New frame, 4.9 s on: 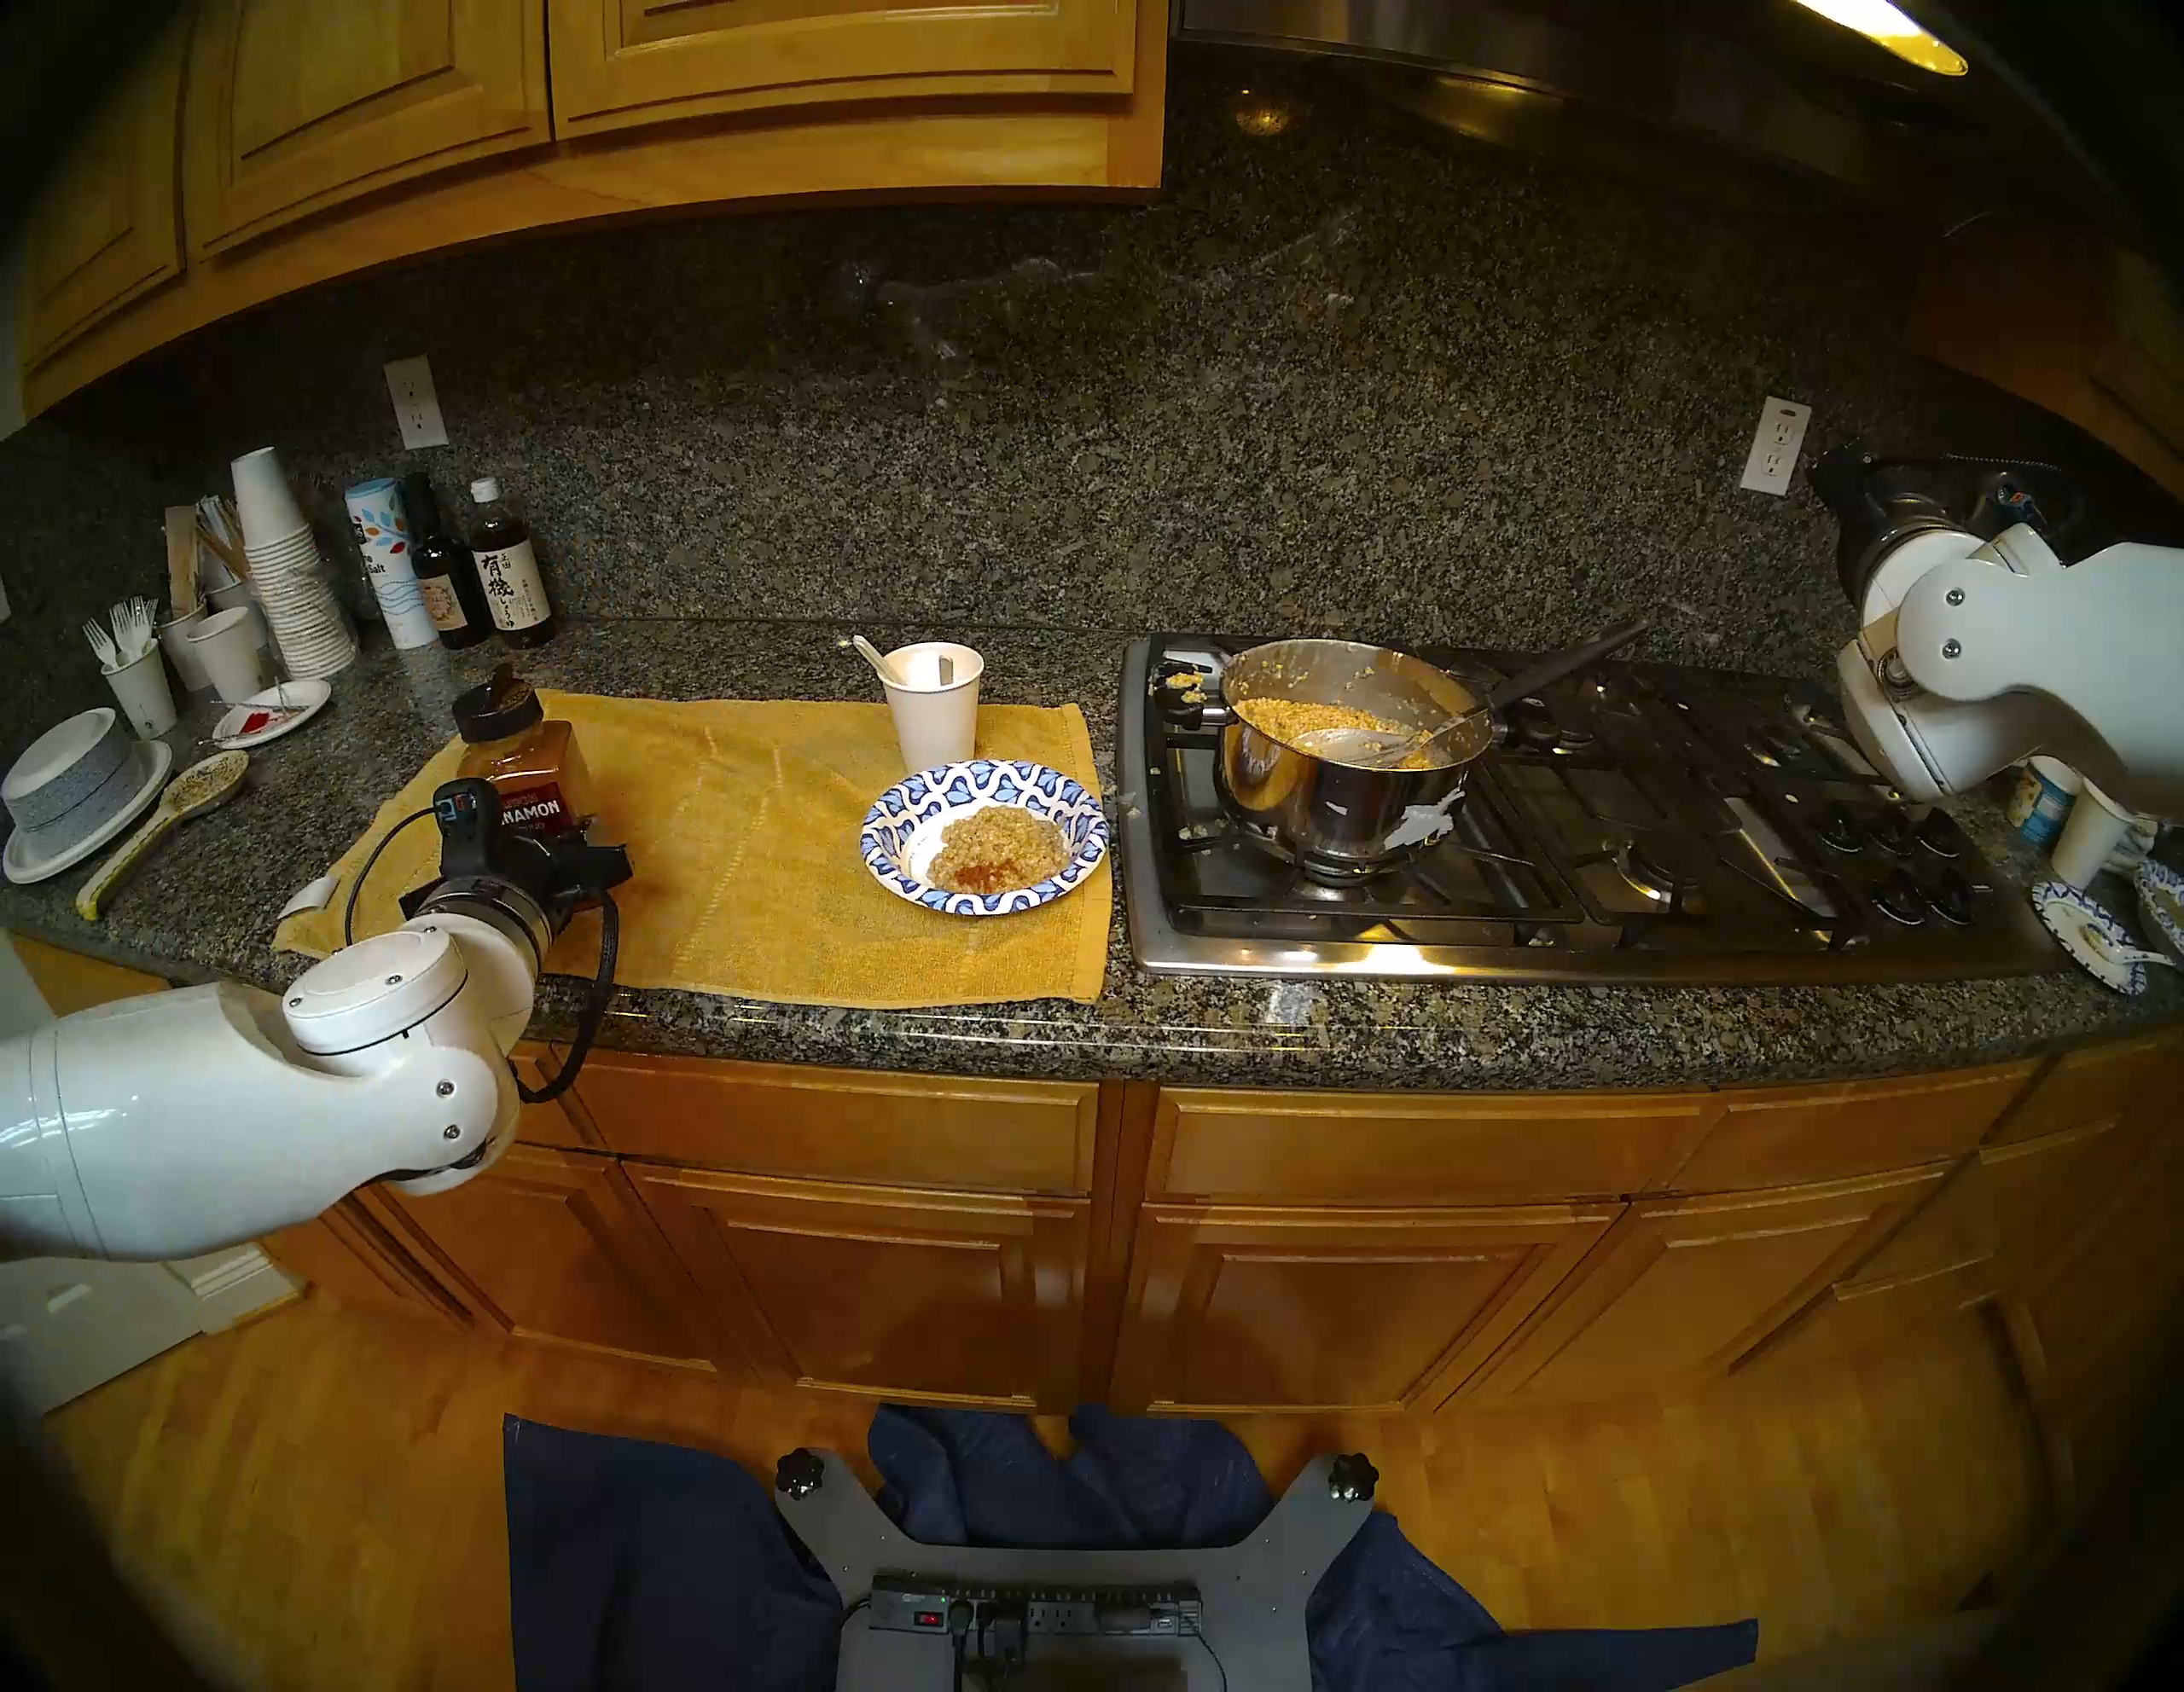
cinnamon jar with black lid: (532, 788) (529, 785) (543, 767) (611, 724) (714, 705) (763, 701) (793, 691) (850, 700) (915, 689) (893, 677) (903, 633)
left gripper: (481, 822)/(587, 822) (474, 819)/(580, 815) (488, 805)/(597, 805) (552, 755)/(663, 780) (654, 711)/(752, 774) (708, 673)/(780, 765) (749, 647)/(776, 753) (823, 652)/(813, 756) (905, 641)/(869, 736) (891, 630)/(850, 719) (903, 583)/(862, 673)

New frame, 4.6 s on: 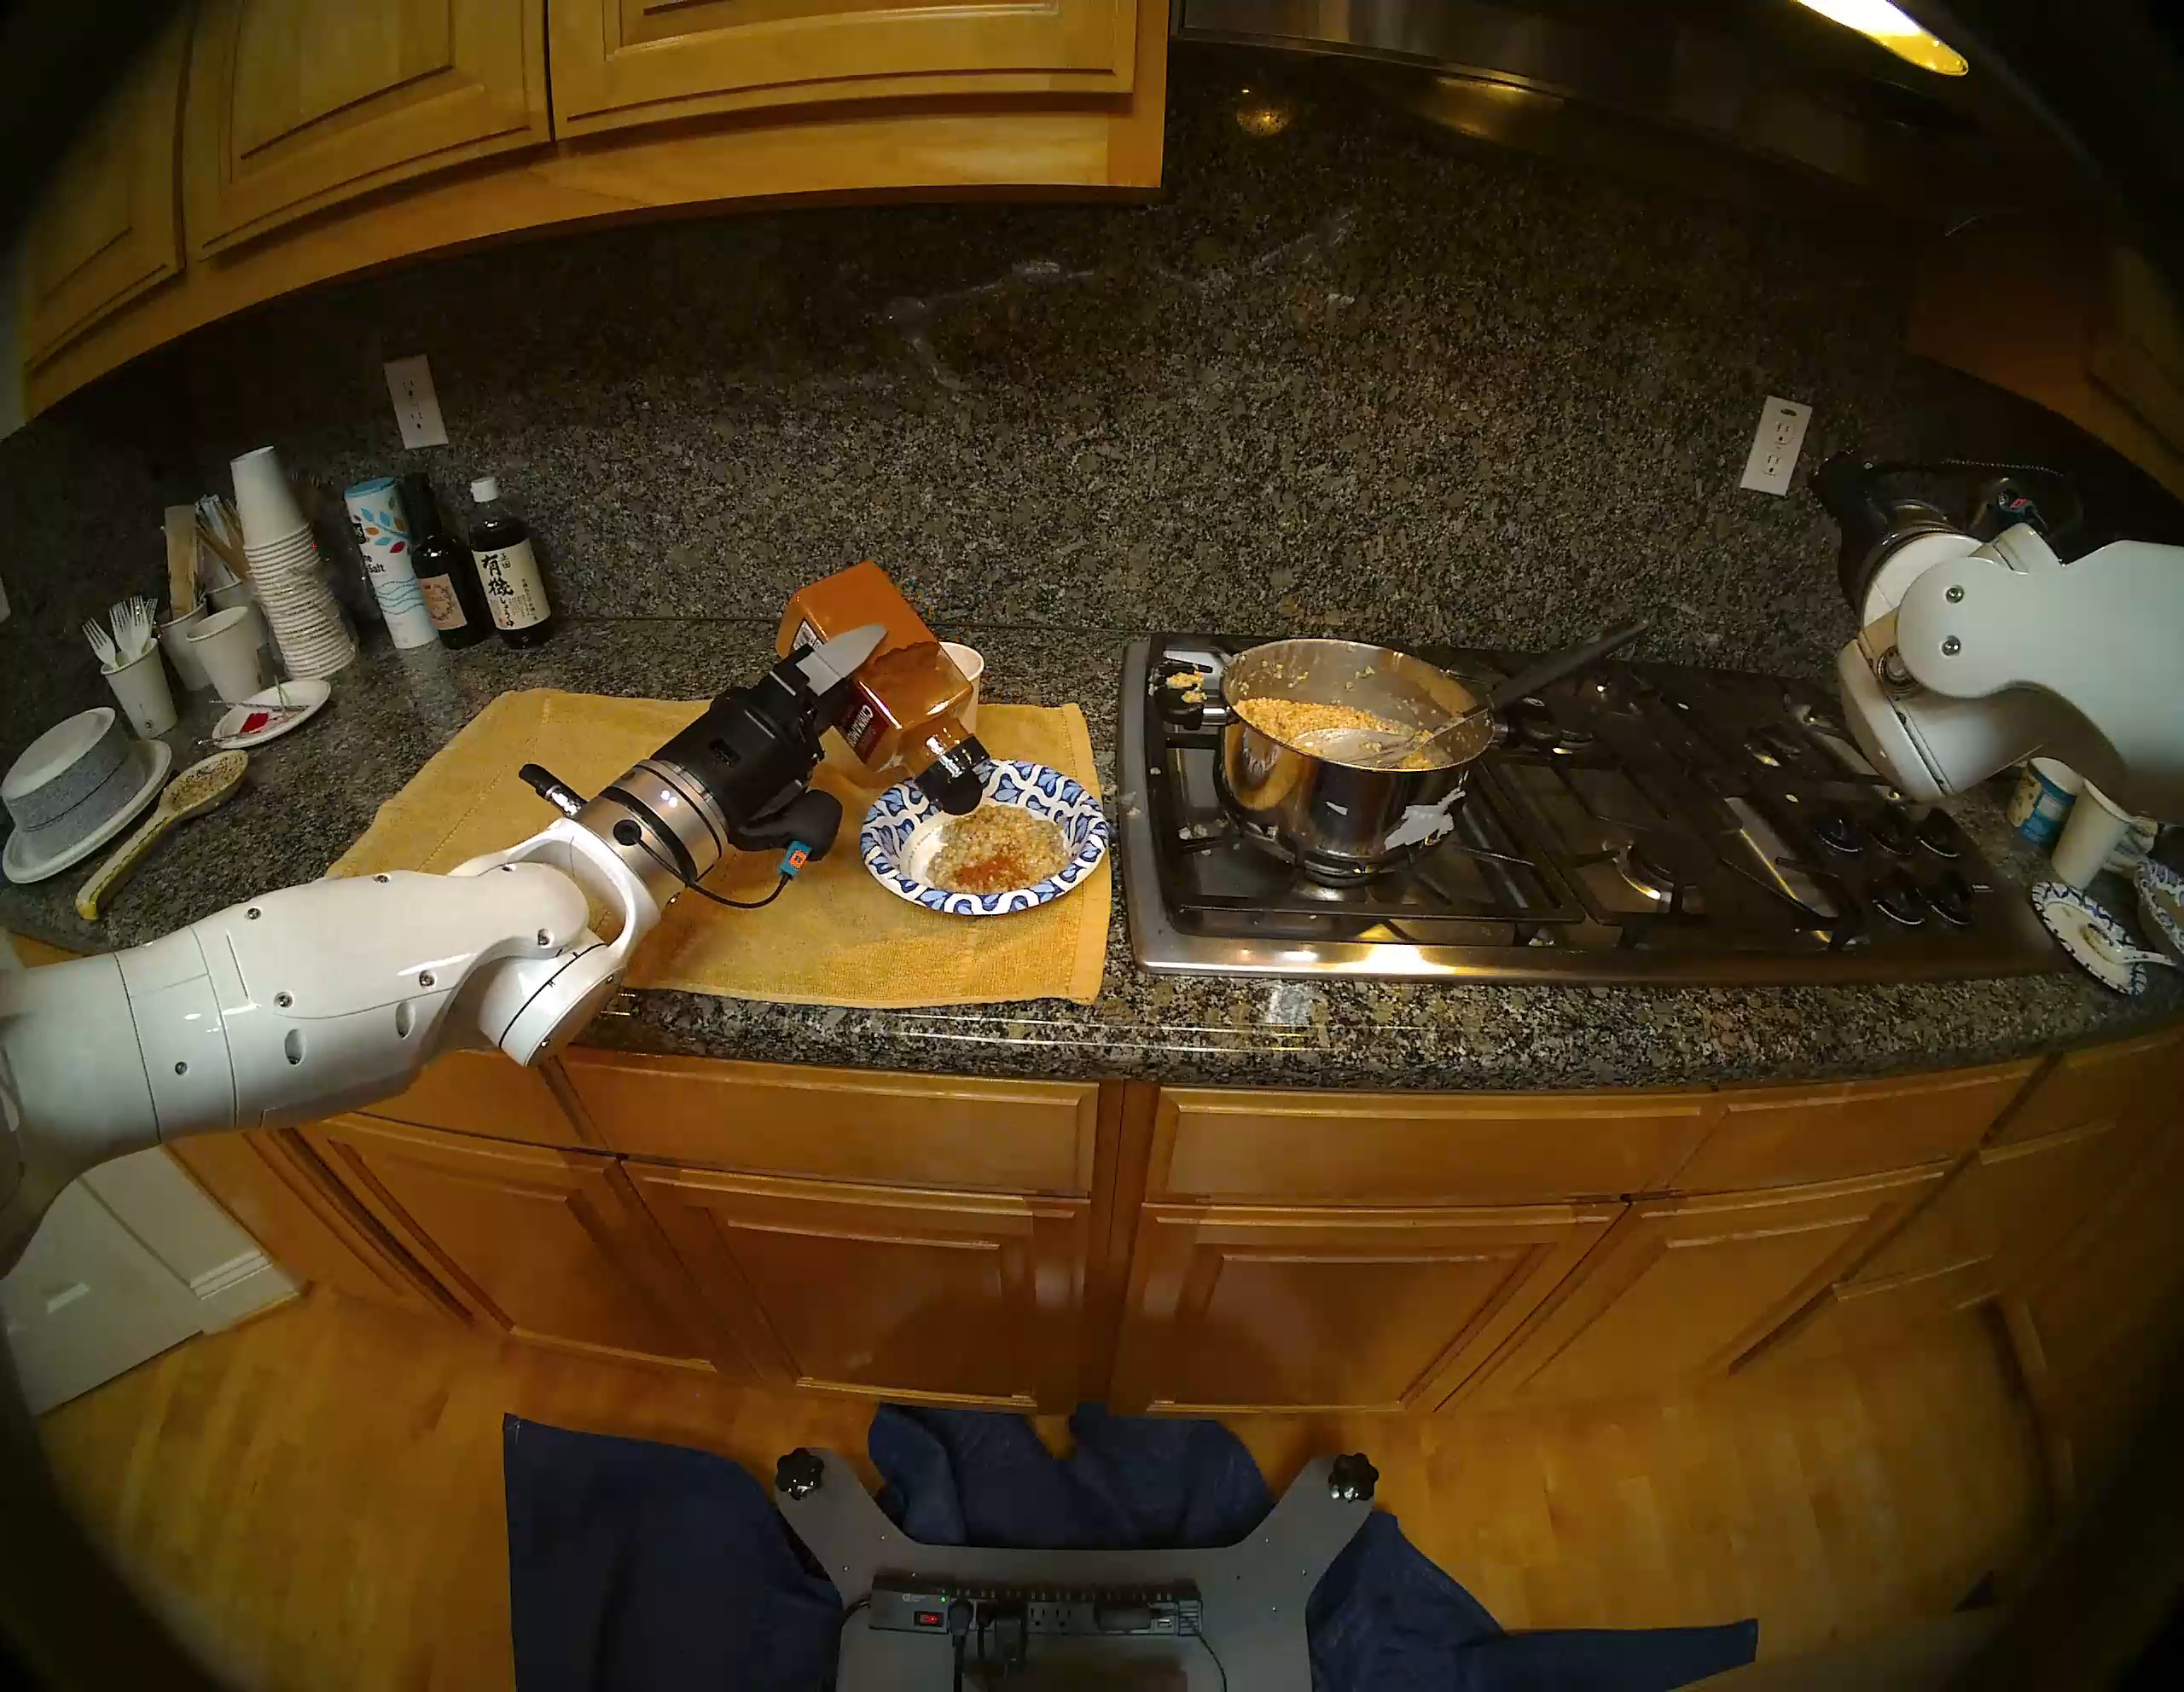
cinnamon jar with black lid: (884, 675) (908, 622) (915, 607) (909, 619) (928, 566) (905, 568) (855, 600) (773, 687) (710, 755) (660, 765) (611, 776)
left gripper: (884, 628)/(843, 716) (908, 572)/(867, 663) (913, 556)/(874, 648) (906, 567)/(868, 659) (915, 512)/(887, 611) (872, 518)/(879, 623) (804, 562)/(850, 661) (712, 673)/(790, 750) (651, 760)/(735, 816) (605, 783)/(696, 819) (559, 807)/(656, 822)

